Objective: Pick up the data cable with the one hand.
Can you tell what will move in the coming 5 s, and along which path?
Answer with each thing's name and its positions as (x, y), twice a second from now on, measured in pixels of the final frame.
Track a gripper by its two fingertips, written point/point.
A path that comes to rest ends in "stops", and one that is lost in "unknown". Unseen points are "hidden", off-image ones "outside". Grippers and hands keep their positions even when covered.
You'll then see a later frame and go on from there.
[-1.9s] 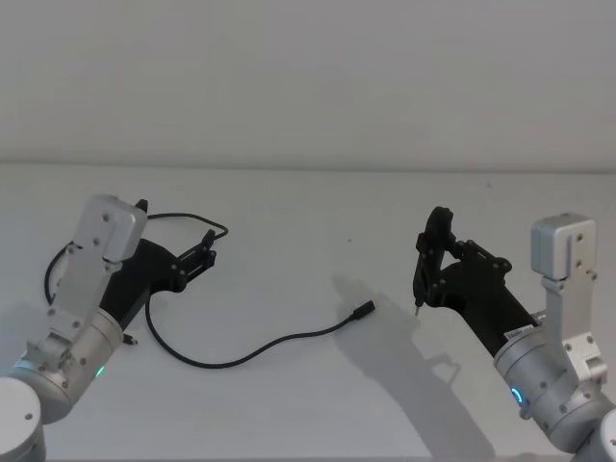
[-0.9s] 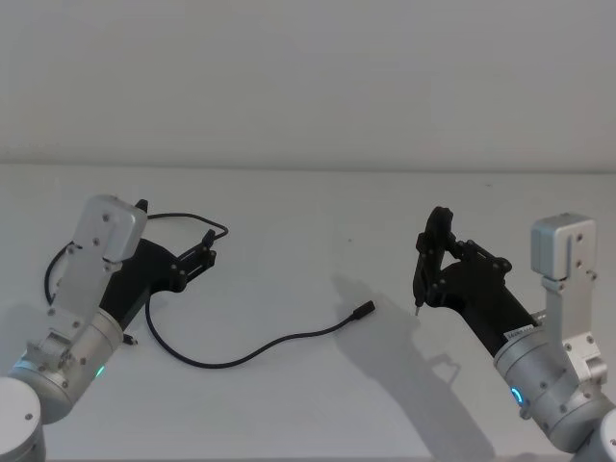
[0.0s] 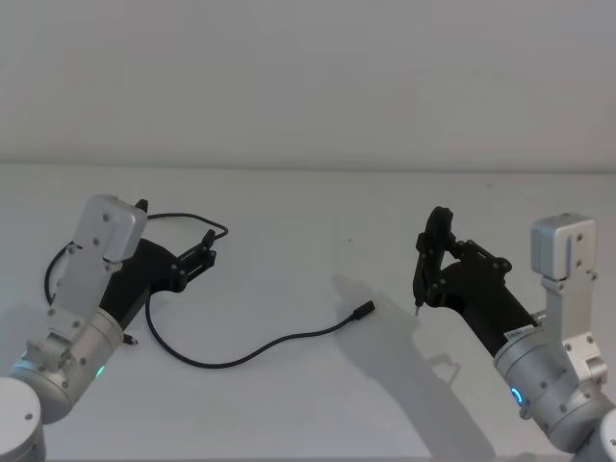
left gripper: (144, 200)/(212, 231) (149, 202)/(216, 234) (164, 217)/(222, 255) (188, 238)/(238, 281) (212, 258)/(253, 306) (236, 277)/(270, 328) (246, 286)/(280, 335) (257, 292)/(291, 340) (259, 298)/(293, 345) (263, 303)/(295, 347) (266, 306)/(295, 345)

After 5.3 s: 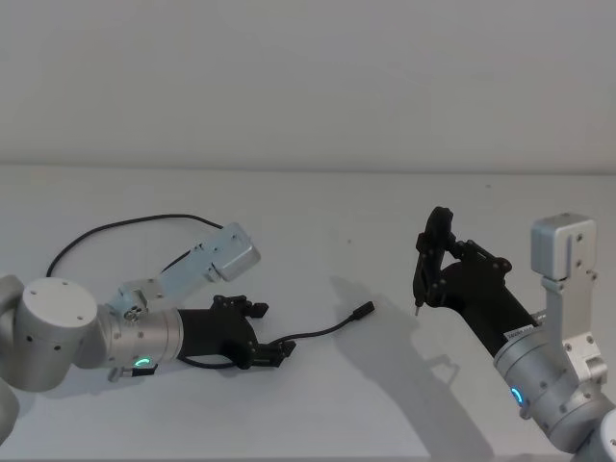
black data cable: (176, 290) (176, 290) (176, 290) (174, 288) (173, 287) (172, 285) (171, 283) (170, 280) (168, 278) stops
black voltage tester pen: (430, 255) (430, 255) (430, 255) (430, 255) (430, 255) (430, 254) (430, 252) (430, 251) (430, 250) (434, 243) (438, 235)
left gripper: (268, 307)/(295, 344) (269, 308)/(294, 341) (271, 310)/(292, 339) (272, 313)/(290, 337) (273, 315)/(289, 335) (274, 316)/(287, 332) (275, 316)/(284, 328) (275, 316)/(282, 325) (275, 317)/(279, 322) (278, 313)/(282, 320) (281, 310)/(284, 317)
right gripper: (422, 237)/(446, 234) (422, 237)/(446, 234) (422, 237)/(446, 234) (422, 237)/(446, 234) (422, 237)/(446, 234) (422, 236)/(446, 233) (422, 234)/(446, 231) (422, 233)/(446, 230) (422, 232)/(446, 229) (426, 224)/(450, 222) (430, 216)/(455, 215)

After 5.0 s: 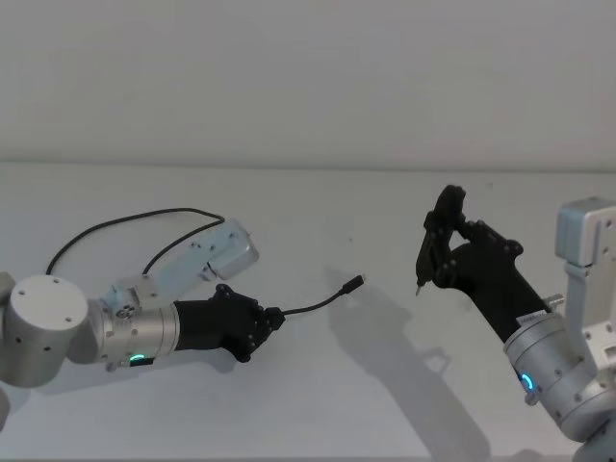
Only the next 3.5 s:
black voltage tester pen: (438, 235) (442, 214) (440, 202) (436, 202) (433, 201) stops
left gripper: (281, 310)/(284, 317) (286, 300)/(289, 308) (290, 295)/(293, 303) stops
right gripper: (430, 216)/(455, 215) (436, 194)/(460, 195) (435, 181)/(459, 185) (432, 181)/(455, 185) (428, 180)/(452, 185) stops

